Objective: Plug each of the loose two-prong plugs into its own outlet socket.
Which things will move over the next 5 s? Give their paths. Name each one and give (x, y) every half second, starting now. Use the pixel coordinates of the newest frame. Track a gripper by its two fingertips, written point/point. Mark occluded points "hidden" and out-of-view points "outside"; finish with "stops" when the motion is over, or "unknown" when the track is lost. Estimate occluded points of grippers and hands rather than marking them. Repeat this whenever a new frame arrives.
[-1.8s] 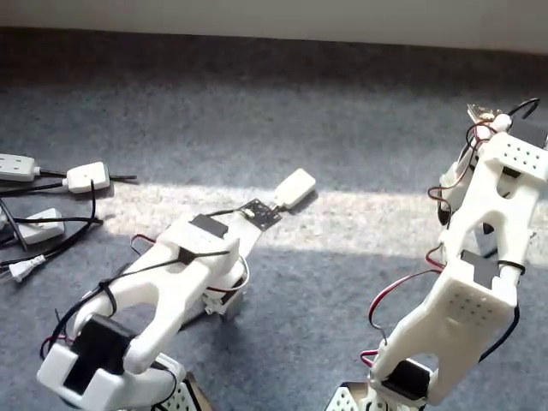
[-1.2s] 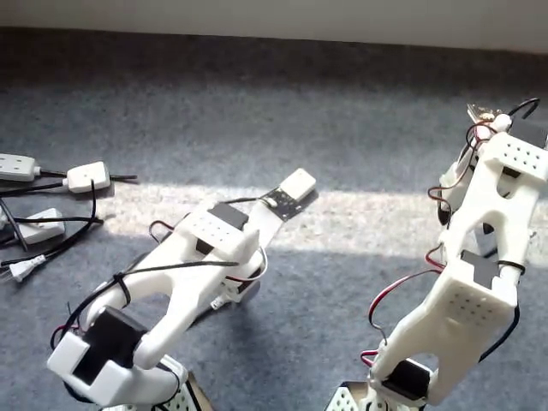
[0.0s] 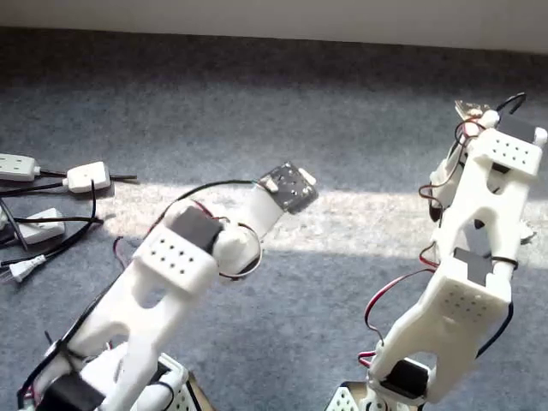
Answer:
white two-prong plug with black cord: hidden (259, 241) (260, 232) hidden hidden hidden hidden (285, 235) stops
left gripper: (233, 255)/(241, 264) (258, 234)/(270, 241) (255, 222)/(274, 232) (258, 219)/(279, 230) (265, 222)/(284, 234) (271, 225)/(288, 237) (275, 225)/(294, 237) (279, 225)/(300, 237) stops
right gripper: (435, 219)/(479, 228) (390, 215)/(431, 216) (372, 186)/(411, 184) (346, 190)/(382, 185) (317, 216)/(348, 207) (288, 243)/(313, 230) (298, 243)/(320, 231) (316, 236)/(337, 226) (316, 226)/(338, 216) (301, 233)/(323, 222) (302, 240)/(324, 229)

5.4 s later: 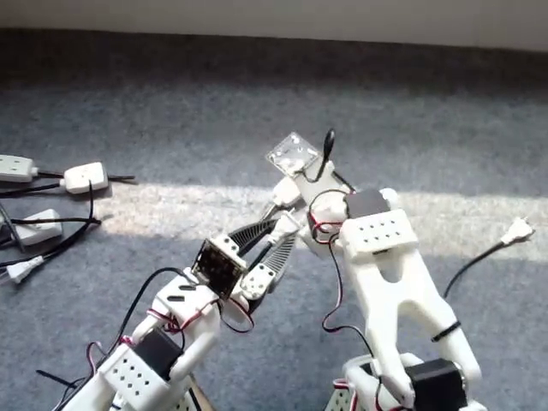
white two-prong plug with black cord: (282, 231) (286, 233) (239, 204) (240, 196) (256, 186) (273, 177) (279, 175) hidden hidden hidden hidden
left gripper: (276, 221)/(296, 233) (280, 223)/(299, 235) (232, 197)/(252, 205) (235, 190)/(251, 198) (250, 182)/(265, 189) (266, 173)/(279, 180) (272, 171)/(284, 178) (276, 180)/(288, 187) (280, 178)/(292, 185) stops
right gripper: (319, 241)/(337, 233) (355, 229)/(375, 223) (385, 241)/(404, 240) (377, 279)/(392, 278) (375, 284)/(390, 283) (374, 289)/(388, 288) (373, 294)/(387, 293) stops

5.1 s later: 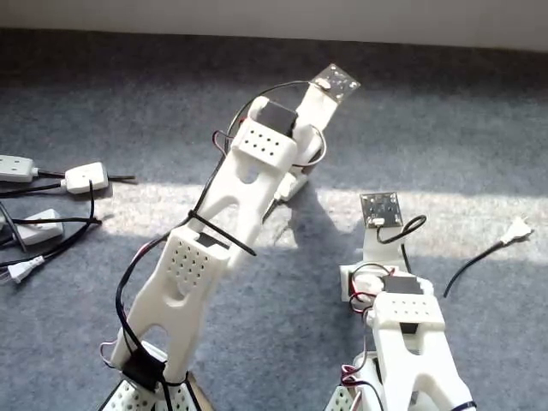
white two-prong plug with black cord: hidden hidden hidden (277, 190) (279, 187) (281, 182) hidden (447, 199) (446, 171) (426, 164) (409, 163)
left gripper: (281, 176)/(293, 183) (281, 178)/(293, 185) (280, 179)/(292, 186) (276, 182)/(288, 189) (275, 180)/(287, 188) (299, 167)/(311, 175) (355, 148)/(366, 157) (440, 190)/(454, 201) (438, 164)/(450, 176) (418, 155)/(432, 167) (402, 152)/(417, 164)
right gripper: (372, 293)/(385, 292) (372, 293)/(385, 292) (372, 293)/(385, 292) (372, 293)/(385, 292) (372, 293)/(385, 292) (381, 281)/(394, 281) (404, 252)/(416, 253) (479, 185)/(487, 188) (540, 168)/(546, 170) (499, 140)/(506, 142) (454, 113)/(462, 114)

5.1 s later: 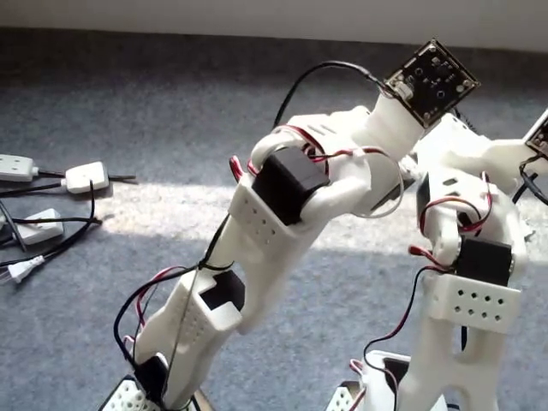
white two-prong plug with black cord: (406, 163) (410, 116) (413, 140) (420, 155) (428, 170) (429, 163) (427, 152) (425, 136) (423, 103) (421, 77) hidden
left gripper: (399, 152)/(414, 164) (401, 110)/(419, 127) (404, 135)/(420, 150) (411, 149)/(427, 163) (418, 163)/(434, 177) (418, 156)/(433, 170) (416, 144)/(431, 158) (412, 131)/(428, 146) (400, 115)/(417, 130) (387, 108)/(403, 123) (369, 138)/(382, 150)
right gripper: (445, 107)/(453, 109) (416, 159)/(423, 161) (486, 80)/(492, 81) (485, 97)/(492, 99) (484, 115)/(492, 116) (486, 92)/(493, 94) (489, 59)/(495, 61) (486, 39)/(492, 41) (465, 70)/(471, 72) (455, 96)/(462, 98) (490, 108)/(497, 109)

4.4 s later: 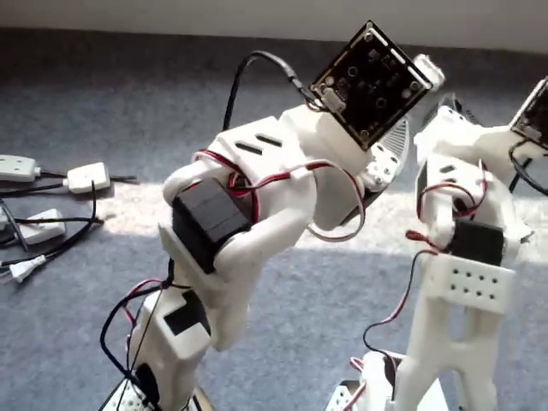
white two-prong plug with black cord: (421, 77) hidden hidden hidden (336, 204) (336, 204) (337, 204) hidden (426, 158) (425, 134) (367, 101)
left gripper: (390, 102)/(408, 117) (373, 132)/(387, 145) (355, 162)/(366, 172) (344, 179)/(354, 189) (335, 193)/(345, 203) (332, 197)/(342, 206) (333, 197)/(344, 206) (362, 188)/(373, 197) (401, 162)/(414, 173) (419, 129)/(436, 143) (361, 97)/(381, 111)
right gripper: (448, 94)/(455, 96) (483, 105)/(490, 107) (519, 117)/(526, 118) (526, 126)/(533, 128) (526, 134)/(534, 136) (526, 135)/(534, 138) (531, 138)/(540, 141) (533, 139)/(541, 141) (534, 139)/(542, 141) (529, 127)/(538, 130) (494, 115)/(504, 118)

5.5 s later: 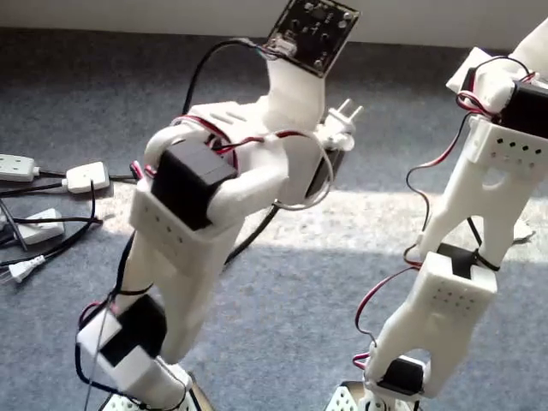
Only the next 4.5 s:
white two-prong plug with black cord: (336, 125) (316, 148) (312, 137) (308, 125) (317, 125) (327, 128) (327, 124) (325, 119) (325, 126) (326, 133)
left gripper: (331, 122)/(350, 135) (312, 145)/(330, 157) (307, 133)/(326, 144) (302, 121)/(323, 131) (310, 120)/(330, 131) (318, 125)/(340, 136) (321, 120)/(342, 132) (320, 113)/(341, 126) (317, 123)/(336, 136) (315, 134)/(332, 145)
right gripper: (483, 110)/(493, 113) (473, 109)/(484, 112) (427, 114)/(438, 117) (381, 119)/(393, 121) (361, 125)/(373, 126) (355, 127)/(367, 129) (372, 129)/(384, 131) (380, 125)/(392, 128) (403, 126)/(415, 129) (427, 127)/(439, 130)

